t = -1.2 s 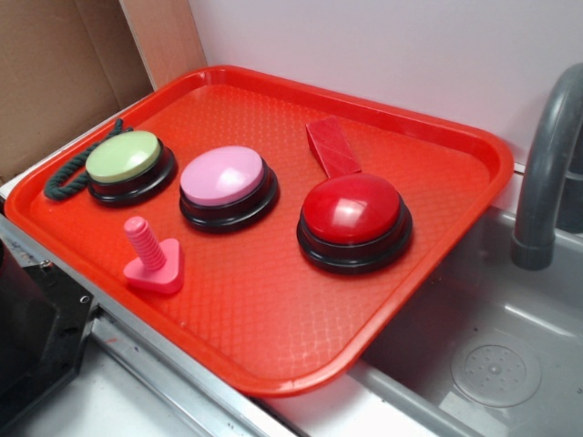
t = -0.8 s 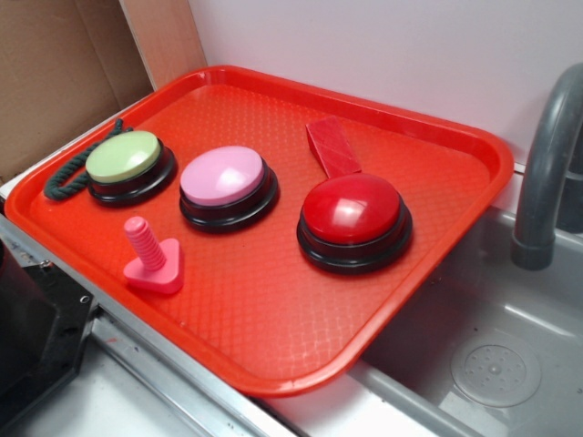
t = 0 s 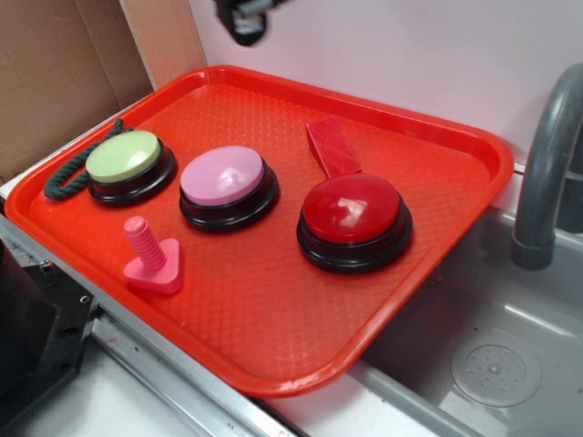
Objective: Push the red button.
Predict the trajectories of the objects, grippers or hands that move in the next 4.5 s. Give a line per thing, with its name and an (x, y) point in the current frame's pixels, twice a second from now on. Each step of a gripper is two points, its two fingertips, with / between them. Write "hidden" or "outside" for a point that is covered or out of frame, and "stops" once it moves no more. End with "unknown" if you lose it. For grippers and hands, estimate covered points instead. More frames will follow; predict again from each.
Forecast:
robot's right gripper: (223, 7)/(249, 42) (279, 71)/(302, 111) (308, 82)/(316, 131) (307, 105)/(323, 160) (344, 160)/(362, 218) (363, 176)/(378, 230) (357, 162)/(368, 213) (345, 103)/(352, 160) (341, 79)/(350, 136) (332, 63)/(335, 118)

